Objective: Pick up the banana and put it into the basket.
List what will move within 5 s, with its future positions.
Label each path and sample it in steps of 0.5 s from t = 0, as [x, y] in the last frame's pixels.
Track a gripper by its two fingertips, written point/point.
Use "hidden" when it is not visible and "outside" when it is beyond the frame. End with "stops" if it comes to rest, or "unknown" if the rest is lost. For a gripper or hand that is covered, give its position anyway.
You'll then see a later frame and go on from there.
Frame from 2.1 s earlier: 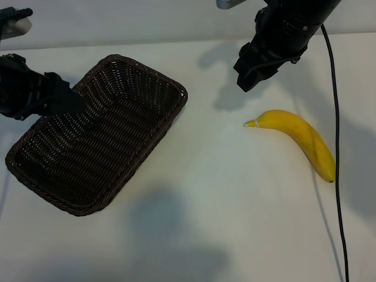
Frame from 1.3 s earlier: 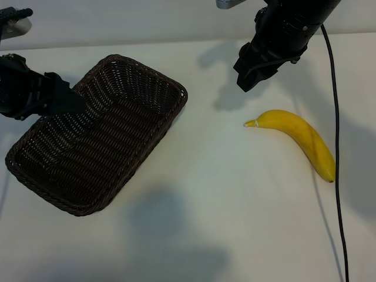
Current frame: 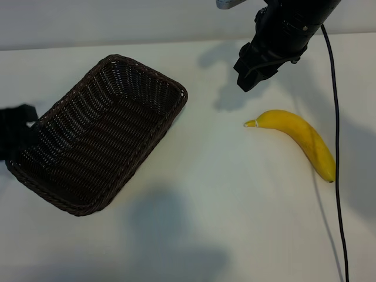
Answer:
dark brown wicker basket: [97, 135] [97, 135] [97, 135] [97, 135] [97, 135] [100, 138] [109, 134] [115, 124] [127, 111] [144, 98] [152, 105]
robot's left gripper: [8, 150]/[36, 136] [11, 193]/[36, 175] [14, 188]/[37, 169] [30, 187]/[50, 167] [35, 195]/[55, 176] [42, 186]/[48, 179] [42, 184]/[48, 178] [40, 144]/[48, 140] [48, 116]/[56, 113] [76, 101]/[83, 99] [90, 111]/[97, 109]

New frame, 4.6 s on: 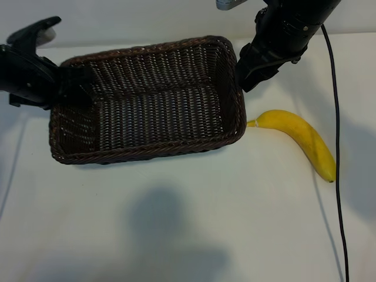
dark brown wicker basket: [149, 101] [154, 106] [173, 113] [172, 116] [176, 118] [181, 120] [186, 121] stops
robot's left gripper: [82, 106]/[89, 104] [91, 107]/[97, 105] [112, 110]/[119, 108] [112, 114]/[118, 112] [116, 114]/[122, 113] [122, 118]/[129, 117] [116, 120]/[138, 116] [111, 115]/[134, 110] [84, 106]/[109, 104] [75, 88]/[101, 86] [91, 106]/[115, 105]

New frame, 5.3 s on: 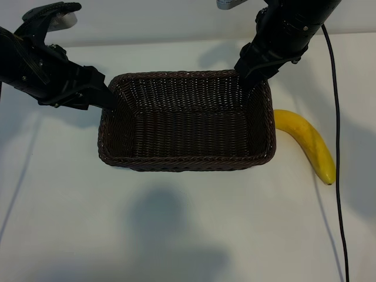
yellow banana: [303, 137] [303, 137] [303, 137] [303, 137] [303, 137] [303, 137] [303, 137] [298, 139] [298, 141] [307, 136] [315, 109]
robot's right gripper: [244, 87]/[262, 74] [287, 75]/[312, 56] [311, 69]/[340, 50] [314, 118]/[340, 104] [298, 124]/[321, 110] [297, 135]/[318, 121] [291, 134]/[312, 121] [290, 153]/[309, 140] [292, 149]/[307, 141] [299, 143]/[315, 136] [308, 116]/[325, 108]

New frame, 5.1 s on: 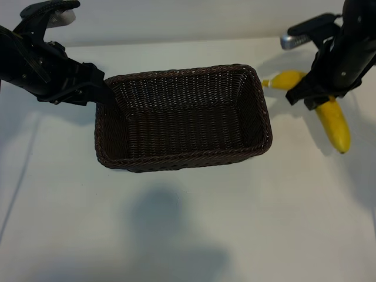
yellow banana: [317, 101] [320, 100] [300, 99] [280, 98] [251, 94] [221, 90] [207, 95] [194, 103] [184, 116] [178, 127] [177, 128]
robot's right gripper: [309, 108]/[326, 99] [314, 107]/[332, 98] [313, 89]/[331, 80] [286, 98]/[301, 88] [246, 107]/[254, 92] [214, 98]/[220, 81] [204, 104]/[209, 86] [191, 115]/[193, 97] [183, 123]/[185, 104] [177, 142]/[178, 124] [175, 138]/[177, 120]

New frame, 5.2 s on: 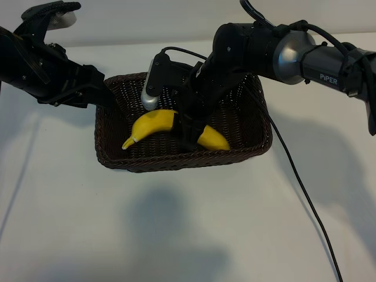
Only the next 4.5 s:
robot's right gripper: [174, 137]/[177, 119] [179, 140]/[184, 116] [178, 121]/[185, 95] [202, 105]/[211, 81] [232, 93]/[243, 69] [246, 87]/[258, 65] [257, 83]/[274, 63] [260, 85]/[277, 65] [261, 82]/[279, 62] [260, 80]/[278, 60]

